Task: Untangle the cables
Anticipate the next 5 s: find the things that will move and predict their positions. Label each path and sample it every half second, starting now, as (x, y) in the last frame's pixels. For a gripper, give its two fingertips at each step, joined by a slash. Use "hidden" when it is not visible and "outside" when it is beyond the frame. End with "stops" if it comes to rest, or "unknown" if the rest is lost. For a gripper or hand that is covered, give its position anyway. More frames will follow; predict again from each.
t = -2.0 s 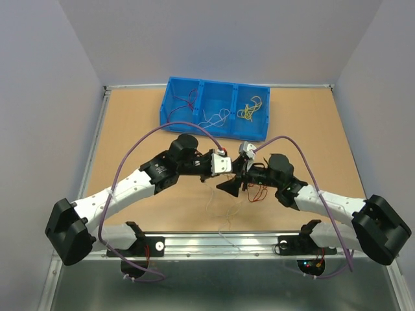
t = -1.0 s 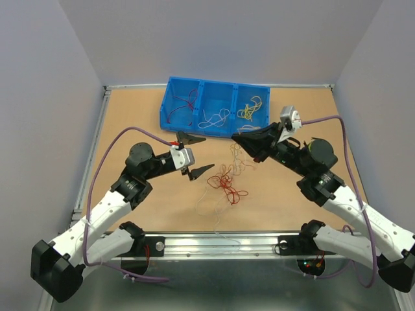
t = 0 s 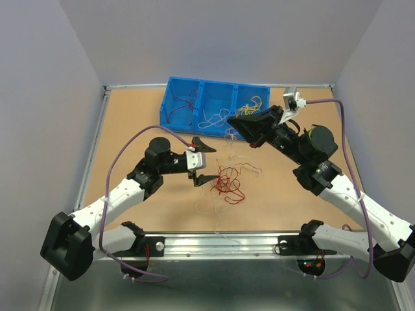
yellow cable: (233, 136) (233, 135) (233, 130) (247, 119) (330, 145) (310, 132) (265, 119) (248, 116) stops
white cable: (236, 149) (235, 146) (226, 141) (232, 131) (204, 120) (192, 126) (190, 137) (190, 142) stops
robot's left gripper: (216, 151)/(219, 176) (213, 144)/(220, 168) (217, 148)/(222, 168) (218, 150)/(218, 150) (179, 119)/(179, 119) (171, 117)/(171, 117) (174, 119)/(174, 119) (176, 120)/(176, 120) (177, 121)/(177, 121) stops
robot's right gripper: (229, 116)/(229, 116) (229, 114)/(229, 114) (225, 111)/(225, 111) (235, 105)/(235, 105) (381, 132)/(381, 132) (321, 110)/(321, 110) (254, 102)/(254, 102) (250, 86)/(250, 86) (249, 94)/(265, 98) (235, 117)/(252, 115) (200, 161)/(210, 145)

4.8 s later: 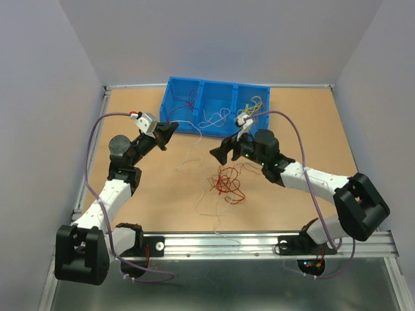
white cable: (191, 143) (191, 139) (196, 122) (194, 110) (208, 100) (218, 102) (219, 105) (215, 109) stops
robot's left gripper: (177, 123)/(177, 123) (178, 123)/(178, 123) (175, 118)/(175, 118) (179, 117)/(179, 117) (200, 114)/(200, 114) (209, 109)/(214, 111) (197, 107)/(207, 111) (176, 96)/(188, 100) (173, 98)/(188, 104) (181, 103)/(198, 113) (212, 139)/(218, 159)
robot's right gripper: (210, 150)/(224, 139) (190, 160)/(200, 146) (199, 132)/(199, 132) (207, 92)/(207, 92) (222, 80)/(222, 80) (226, 88)/(226, 88) (231, 88)/(231, 88) (217, 104)/(220, 104) (216, 99)/(234, 100) (230, 138)/(249, 136) (236, 180)/(249, 174)

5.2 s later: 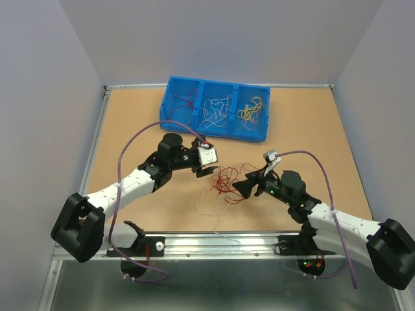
white cable: (215, 214) (215, 214) (215, 214) (215, 214) (215, 214) (217, 214) (225, 216) (227, 216) (227, 216) (231, 207) (202, 129)
thick red cable: (229, 185) (229, 184) (229, 183) (228, 181) (228, 180) (231, 178) (248, 171) (255, 169) (258, 168) (260, 167) (262, 167)
thin red cable: (232, 177) (232, 177) (231, 175) (231, 174) (231, 174) (234, 171) (249, 162) (257, 162) (261, 162) stops
robot's left gripper: (213, 146)/(218, 166) (220, 163)/(219, 184) (220, 162)/(219, 183) (226, 185)/(221, 204) (221, 165)/(222, 186) (215, 153)/(220, 174) (227, 183)/(222, 203) (235, 186)/(231, 205) (236, 193)/(233, 208) (231, 182)/(231, 182) (196, 132)/(196, 132)
robot's right gripper: (232, 184)/(243, 176) (228, 189)/(242, 181) (223, 184)/(231, 180) (243, 166)/(243, 166) (224, 180)/(241, 172) (215, 177)/(220, 174) (247, 163)/(247, 163) (255, 164)/(255, 164) (257, 166)/(257, 166) (261, 164)/(261, 164) (263, 165)/(264, 165)

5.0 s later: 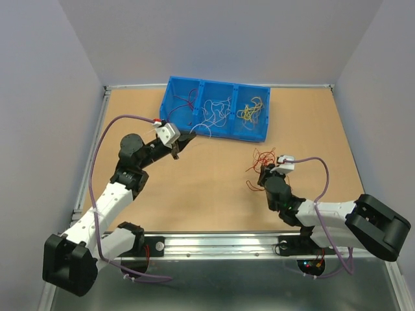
white cable: (201, 131) (218, 109) (217, 104) (215, 99) (224, 93) (228, 96) (225, 97) (213, 90) (210, 87) (209, 93) (223, 99)
robot's left gripper: (195, 133)/(195, 133) (203, 98)/(203, 98) (214, 74)/(214, 74) (223, 88)/(223, 88) (221, 62)/(221, 62) (223, 70)/(223, 70) (225, 81)/(225, 81) (207, 60)/(207, 60) (207, 57)/(207, 57) (211, 68)/(211, 68) (220, 76)/(220, 76)

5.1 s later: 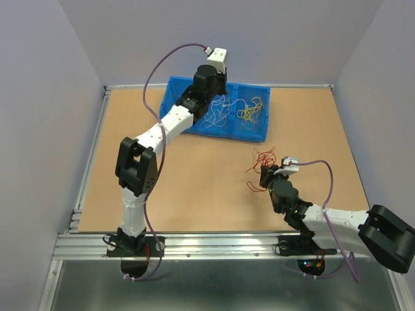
white cable: (227, 101) (224, 99) (207, 97) (211, 96) (219, 105) (222, 106) (223, 109) (220, 111) (215, 112) (217, 111) (218, 109)
thick red cable: (263, 166) (263, 166) (263, 166) (263, 166) (263, 166) (263, 166) (263, 166) (263, 166) (262, 166) (258, 169) (250, 174)
thin red cable: (264, 160) (264, 160) (264, 160) (264, 160) (264, 160) (264, 160) (264, 160) (264, 160) (263, 160) (258, 163) (249, 168)
robot's left gripper: (224, 79)/(224, 79) (217, 71)/(217, 71) (207, 59)/(207, 59) (209, 62)/(209, 62) (223, 84)/(223, 84) (228, 80)/(228, 80) (237, 89)/(237, 89) (223, 91)/(223, 91) (218, 109)/(219, 110) (203, 107)/(219, 117) (219, 128)/(229, 146)
robot's right gripper: (263, 165)/(264, 165) (263, 165)/(264, 165) (263, 165)/(263, 165) (263, 165)/(263, 165) (263, 165)/(263, 165) (263, 165)/(263, 165) (263, 164)/(263, 164) (263, 164)/(263, 164) (262, 165)/(262, 165) (261, 166)/(261, 166) (247, 171)/(247, 171)

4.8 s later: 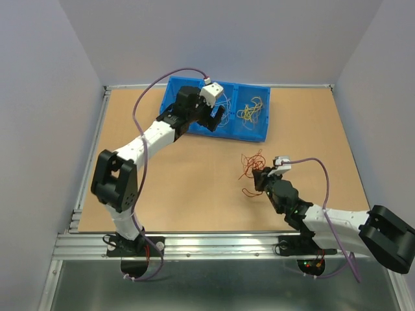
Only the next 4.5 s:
thick red cable: (254, 172) (247, 177) (240, 184) (231, 185) (230, 183) (224, 145) (183, 107) (155, 70) (155, 71) (177, 81)
thin red cable: (253, 165) (245, 171) (237, 178) (230, 185) (228, 185) (229, 181) (218, 182) (209, 183) (208, 184) (200, 189)
robot's left gripper: (206, 109)/(221, 122) (231, 148)/(236, 168) (235, 155)/(237, 168) (236, 163)/(236, 163) (238, 160)/(238, 160) (226, 106)/(226, 106) outside (138, 4)/(138, 4) outside outside
robot's right gripper: (254, 169)/(254, 169) (243, 174)/(244, 174) (238, 181)/(238, 181) (234, 182)/(241, 176) (235, 182)/(247, 174) (233, 181)/(239, 178) (236, 175)/(236, 175) (239, 171)/(247, 167) (217, 181)/(231, 170) (197, 188)/(209, 175)

